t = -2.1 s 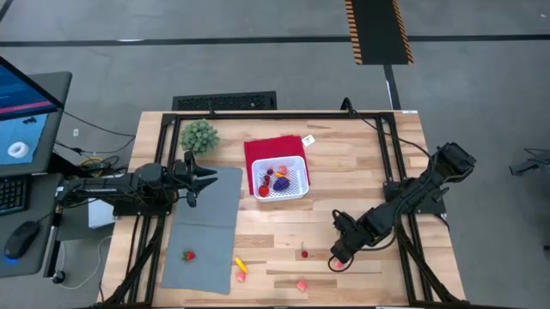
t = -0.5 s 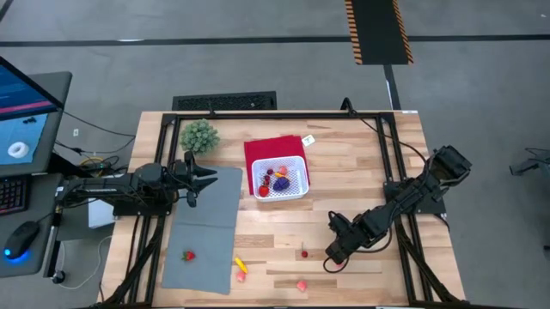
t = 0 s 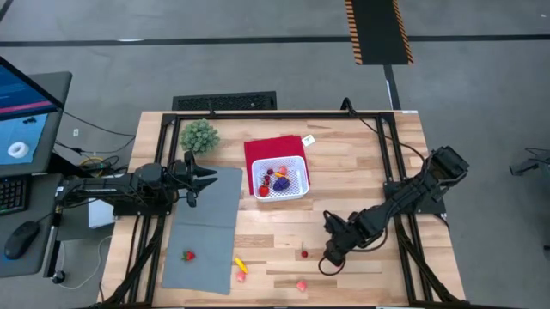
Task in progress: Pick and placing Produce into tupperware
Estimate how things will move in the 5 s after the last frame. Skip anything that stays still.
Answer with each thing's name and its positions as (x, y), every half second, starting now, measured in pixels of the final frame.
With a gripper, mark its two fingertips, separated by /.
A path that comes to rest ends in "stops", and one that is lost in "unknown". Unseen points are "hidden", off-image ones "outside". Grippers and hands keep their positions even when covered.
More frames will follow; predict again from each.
dark blueberry: hidden hidden (311, 191) (330, 170) (344, 172) (359, 173) (357, 174) (350, 175) (344, 175) (338, 172) (331, 170)
robot's right gripper: (337, 243)/(337, 242) (319, 222)/(319, 222) (310, 192)/(311, 192) (329, 170)/(329, 170) (352, 157)/(352, 157) (364, 166)/(364, 166) (356, 176)/(356, 176) (352, 164)/(352, 164) (344, 173)/(344, 173) (340, 168)/(340, 168) (332, 167)/(332, 167)

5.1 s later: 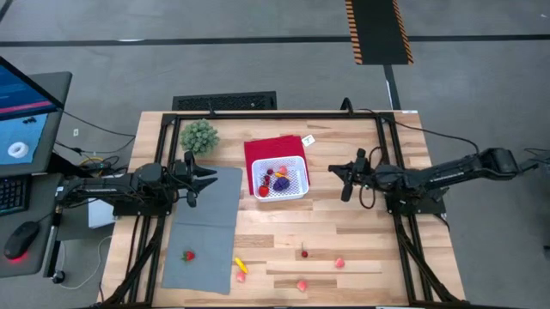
dark blueberry: (330, 169) (301, 165) (292, 166) (296, 169) stops
robot's right gripper: (329, 167)/(329, 166) (299, 165)/(300, 165) (281, 167)/(282, 166) (288, 160)/(289, 159) (320, 156)/(320, 155) (343, 165)/(343, 163) (342, 216)/(341, 214) (320, 229)/(319, 227) (312, 247)/(313, 235) (335, 263)/(338, 253) (338, 265)/(342, 255)

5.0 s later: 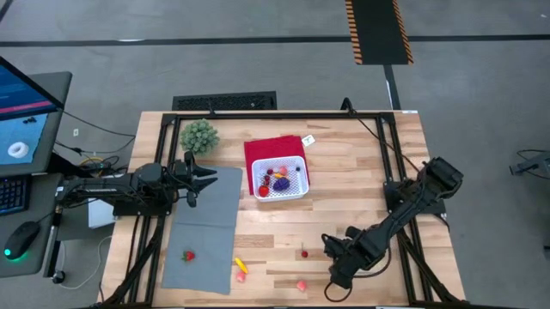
pink peach: hidden hidden hidden hidden (297, 250) (270, 211) (258, 170) (264, 171) (270, 171) (277, 172) (286, 173)
robot's right gripper: (338, 265)/(342, 255) (341, 268)/(344, 259) (345, 272)/(348, 264) (328, 267)/(329, 261) (298, 253)/(297, 247) (271, 217)/(270, 211) (260, 175)/(259, 170) (260, 152)/(259, 149) (260, 179)/(259, 173) (276, 173)/(276, 167) (285, 174)/(287, 167)

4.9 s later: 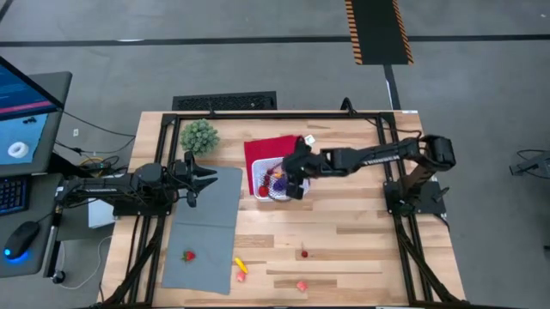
robot's left gripper: (217, 173)/(218, 178) (217, 173)/(218, 179) (217, 173)/(218, 178) (217, 173)/(218, 178) (217, 173)/(218, 178) (216, 177)/(215, 182) (208, 191)/(205, 195) (219, 215)/(217, 220) (208, 226)/(209, 231) (182, 248)/(183, 253) (173, 253)/(174, 258)
robot's right gripper: (282, 176)/(283, 170) (282, 183)/(284, 172) (287, 181)/(285, 169) (348, 187)/(343, 174) (348, 213)/(344, 203) (342, 216)/(338, 208) (338, 218)/(334, 210) stops

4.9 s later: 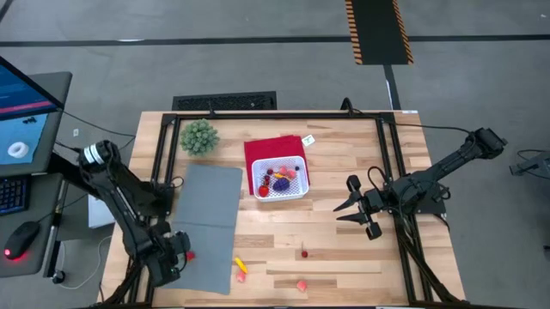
red strawberry: (188, 256) (191, 256) (193, 258) (195, 258) hidden hidden hidden (217, 227) (234, 207) (247, 176) (245, 172)
robot's left gripper: (173, 253)/(174, 258) (175, 251)/(176, 256) (179, 258)/(180, 263) (179, 261)/(180, 267) (180, 259)/(181, 264) (185, 254)/(186, 259) (189, 249)/(189, 249) (215, 227)/(215, 227) (234, 207)/(234, 207) (252, 173)/(252, 173) (249, 173)/(249, 173)
robot's right gripper: (337, 219)/(334, 211) (337, 219)/(334, 211) (337, 219)/(334, 211) (337, 219)/(334, 211) (337, 218)/(334, 211) (337, 218)/(334, 211) (332, 218)/(330, 210) (334, 207)/(332, 199) (330, 185)/(328, 178) (326, 191)/(323, 184) (333, 187)/(330, 180)

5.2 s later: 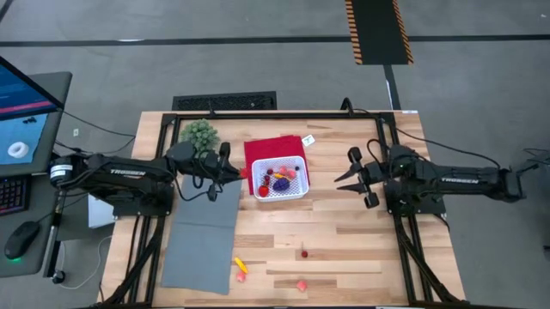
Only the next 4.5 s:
red strawberry: (243, 173) (251, 160) (274, 163) (278, 171) (271, 172) (271, 174) stops
dark red cherry: (270, 172) (270, 172) (270, 172) hidden hidden hidden hidden hidden (259, 180) (259, 180)
robot's left gripper: (247, 175)/(247, 175) (256, 164)/(256, 164) (275, 168)/(275, 168) (275, 175)/(275, 175) (265, 176)/(265, 176) (267, 170)/(268, 176) (259, 171)/(257, 178) (231, 182)/(229, 190) (226, 188)/(223, 195) (225, 191)/(223, 198)
robot's right gripper: (337, 188)/(334, 181) (335, 186)/(333, 179) (334, 186)/(332, 179) (334, 186)/(332, 179) (334, 186)/(332, 179) (334, 186)/(332, 179) (349, 192)/(345, 185) (365, 194)/(361, 186) (355, 198)/(351, 191) (337, 215)/(333, 209)

